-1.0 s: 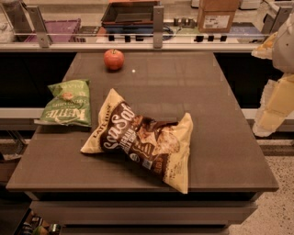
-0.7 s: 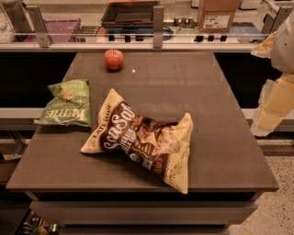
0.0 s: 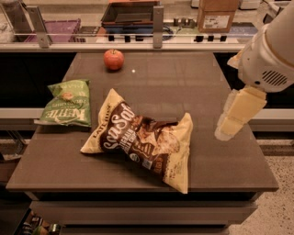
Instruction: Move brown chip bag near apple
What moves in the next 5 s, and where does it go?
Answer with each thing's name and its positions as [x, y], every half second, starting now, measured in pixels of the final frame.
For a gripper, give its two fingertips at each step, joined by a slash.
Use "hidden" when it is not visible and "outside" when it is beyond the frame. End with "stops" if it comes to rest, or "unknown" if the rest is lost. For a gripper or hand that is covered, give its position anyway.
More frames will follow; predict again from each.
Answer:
brown chip bag: [142, 139] [142, 139] [142, 139] [142, 139] [142, 139] [142, 139] [140, 137] [138, 135] [136, 133] [136, 133] [139, 127]
robot gripper: [220, 137]/[228, 63] [204, 148]/[211, 77] [188, 160]/[193, 90] [167, 170]/[186, 103] [150, 173]/[170, 114] [140, 172]/[156, 120] [141, 165]/[154, 125] [141, 158]/[152, 130] [143, 150]/[150, 136] [143, 150]/[149, 136] [148, 142]/[153, 129]

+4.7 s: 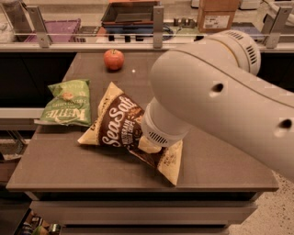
brown chip bag: [136, 133] [140, 124] [144, 116] [151, 96] [158, 77] [161, 61] [162, 52] [161, 50] [156, 55] [153, 61] [153, 61]
robot gripper: [142, 150]/[149, 136] [150, 138]/[156, 125] [158, 126]/[163, 115] [163, 106]/[167, 95] [169, 85]/[172, 75] [170, 70]/[173, 60] [169, 60]/[172, 51] [166, 57]/[169, 49] [161, 61]/[164, 53] [159, 66]/[162, 58] [158, 66]/[162, 58]

